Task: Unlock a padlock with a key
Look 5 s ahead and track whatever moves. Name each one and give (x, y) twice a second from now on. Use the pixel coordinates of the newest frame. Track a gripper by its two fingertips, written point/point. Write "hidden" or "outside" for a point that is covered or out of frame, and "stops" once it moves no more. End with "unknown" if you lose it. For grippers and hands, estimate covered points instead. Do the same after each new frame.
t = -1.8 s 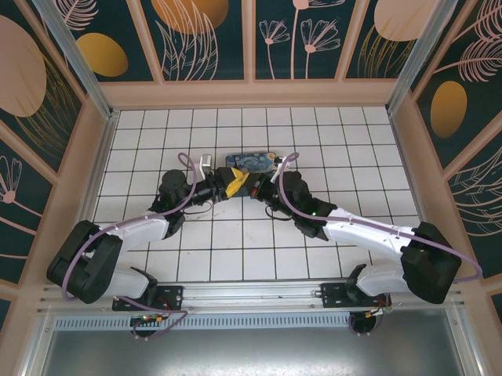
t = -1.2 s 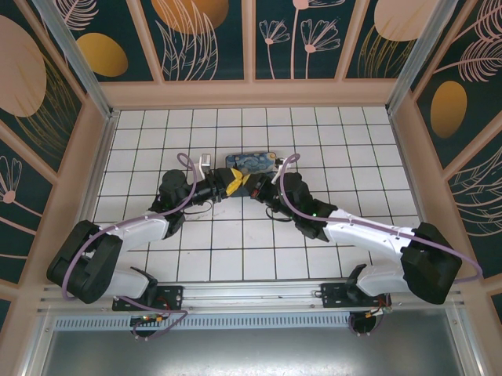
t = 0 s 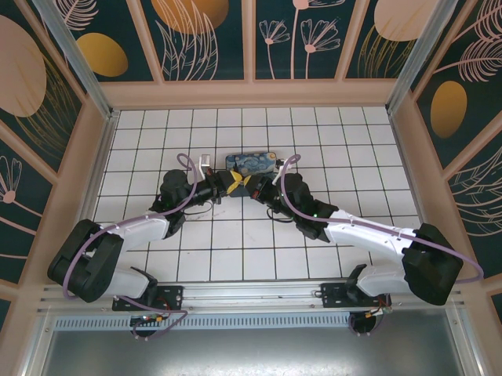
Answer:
small silver key: (242, 183) (242, 187) (243, 190) (243, 190) (242, 189) (247, 192) (260, 192) (268, 189) (251, 191) (242, 189) (240, 190)
robot's left gripper: (241, 175)/(241, 174) (241, 178)/(241, 177) (242, 181)/(242, 180) (242, 182)/(242, 181) (242, 182)/(242, 182) (239, 184)/(243, 174) (231, 185)/(242, 174) (225, 194)/(238, 186) (239, 183)/(243, 177) stops
robot's right gripper: (243, 178)/(243, 178) (248, 176)/(255, 179) (250, 188)/(257, 185) (241, 196)/(247, 192) (238, 191)/(240, 189) (245, 189)/(245, 189) (262, 190)/(262, 190) (270, 189)/(270, 189) (253, 193)/(253, 193) (241, 186)/(241, 186) (238, 188)/(238, 188)

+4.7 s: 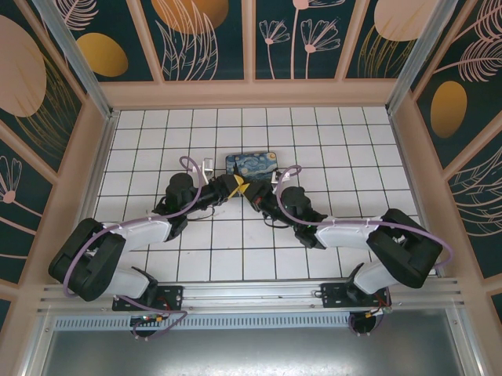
small silver key: (240, 190) (239, 190) (242, 192) (245, 190) (245, 190) (244, 191) (242, 191) (248, 188) (253, 186) (256, 184) hidden
robot's left gripper: (240, 181)/(242, 178) (241, 179)/(241, 179) (242, 178)/(242, 178) (244, 177)/(245, 177) (245, 177)/(245, 177) (245, 177)/(245, 177) (245, 177)/(245, 176) (244, 176)/(244, 176) (235, 177)/(240, 168) (223, 189)/(237, 182) (231, 205)/(247, 204)
robot's right gripper: (239, 187)/(239, 187) (237, 188)/(237, 189) (257, 174)/(264, 181) (259, 176)/(264, 179) (248, 184)/(251, 185) (243, 185)/(244, 186) (241, 184)/(242, 185) (241, 185)/(241, 185) (246, 185)/(246, 185) (271, 163)/(271, 163) (263, 154)/(263, 154)

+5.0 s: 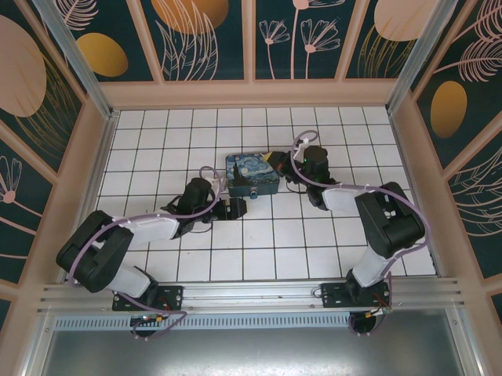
Starry Night tin box: (252, 174) (252, 174) (253, 173) (255, 171) (258, 167) stops
small blue padlock: (253, 193) (253, 193) (254, 192) (256, 190) hidden hidden (260, 185) stops
robot's left gripper: (231, 205)/(247, 204) (239, 200)/(254, 201) (243, 195)/(259, 199) (249, 191)/(265, 196) (253, 187)/(269, 192) (259, 187)/(273, 192) (258, 185)/(273, 189) (262, 185)/(276, 187) (262, 185)/(275, 186) (260, 184)/(270, 184) (260, 184)/(267, 184)
robot's right gripper: (263, 154)/(263, 154) (261, 158)/(261, 158) (261, 160)/(261, 160) stops

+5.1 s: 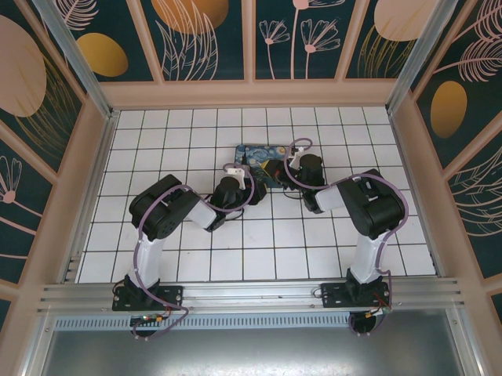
Starry Night tin box: (260, 166) (260, 165) (260, 165) (262, 175) (267, 181) (268, 183) (270, 181) stops
small blue padlock: (260, 183) hidden hidden (264, 197) (266, 202) (267, 204) (269, 202) (267, 198) stops
small silver key: hidden hidden hidden (278, 209) (283, 224) (291, 209) (273, 201) (274, 212) stops
robot's left gripper: (261, 184)/(266, 184) (264, 182)/(265, 182) (263, 183)/(264, 182) (262, 193)/(263, 193) (267, 198)/(268, 198) (267, 199)/(268, 198) (268, 196)/(269, 196) (267, 193)/(268, 193) stops
robot's right gripper: (260, 163)/(260, 163) (260, 163)/(261, 163) (262, 156)/(262, 156) (276, 187)/(276, 187) (281, 216)/(281, 216) (296, 206)/(296, 206) (274, 201)/(274, 201) (274, 209)/(274, 209) stops

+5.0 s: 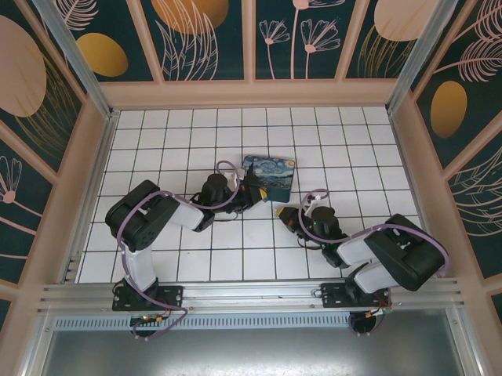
small silver key: (275, 209) (271, 204) (270, 203) (269, 202) (268, 202) (267, 200) (268, 200) (268, 200) (269, 200) (271, 200) (273, 200)
robot's right gripper: (275, 209)/(275, 209) (273, 204)/(273, 204) (271, 202)/(271, 202) (270, 202)/(271, 202) (269, 201)/(269, 201) (268, 201)/(268, 201) (269, 197)/(269, 197) (268, 199)/(268, 199) (270, 200)/(270, 200) (268, 198)/(268, 198) (275, 195)/(275, 195)

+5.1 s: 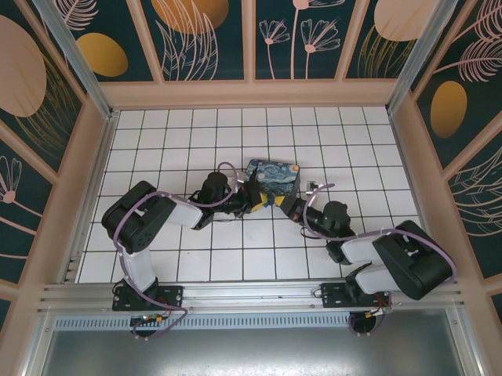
small silver key: (274, 201) (273, 206) (272, 212) (271, 211) (271, 209) (271, 210) (271, 209) (269, 208) (269, 214) (269, 214) (267, 208)
robot's right gripper: (275, 197)/(275, 197) (274, 210)/(274, 210) (273, 216)/(273, 216) (270, 212)/(270, 212) (271, 206)/(271, 206) (272, 209)/(272, 209) (271, 209)/(271, 209) (269, 206)/(269, 207) (270, 211)/(270, 211) (270, 211)/(270, 211) (268, 207)/(268, 207)

